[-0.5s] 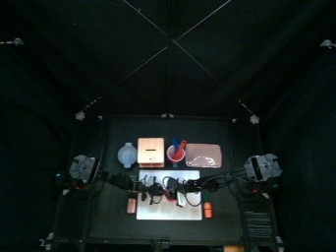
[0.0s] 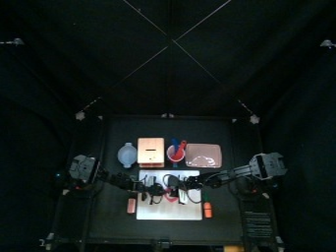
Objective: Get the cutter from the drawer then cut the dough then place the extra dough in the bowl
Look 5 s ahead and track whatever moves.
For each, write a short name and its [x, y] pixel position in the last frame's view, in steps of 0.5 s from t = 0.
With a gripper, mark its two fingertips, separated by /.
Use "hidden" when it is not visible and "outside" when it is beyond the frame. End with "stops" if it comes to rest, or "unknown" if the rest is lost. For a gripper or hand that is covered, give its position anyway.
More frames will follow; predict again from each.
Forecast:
red round dough cutter: [173, 191] [177, 191] [182, 191] [184, 190] [187, 190] [187, 190] [186, 191] stops
right gripper: [171, 194]/[171, 190] [175, 194]/[175, 190] [180, 194]/[179, 189] [181, 194]/[181, 189] [183, 192]/[184, 188] [182, 194]/[183, 188] [181, 196]/[182, 189] [179, 198]/[180, 189] [188, 193]/[192, 184] [188, 185]/[190, 183] [183, 183]/[184, 180]

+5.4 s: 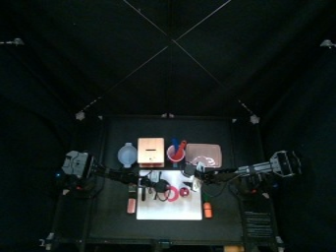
pink dough ring: [171, 194] [171, 194] [171, 194] [170, 194] [168, 194] [166, 192] [162, 178] [152, 160] [136, 156] [125, 153] [127, 154]
left gripper: [169, 192]/[170, 185] [169, 194]/[171, 186] [169, 194]/[171, 186] [167, 193]/[169, 187] [166, 192]/[166, 189] [164, 189]/[164, 187] [160, 175]/[160, 173] [150, 157]/[149, 155] [134, 154]/[134, 152] [123, 151]/[122, 149] [125, 152]/[125, 149]

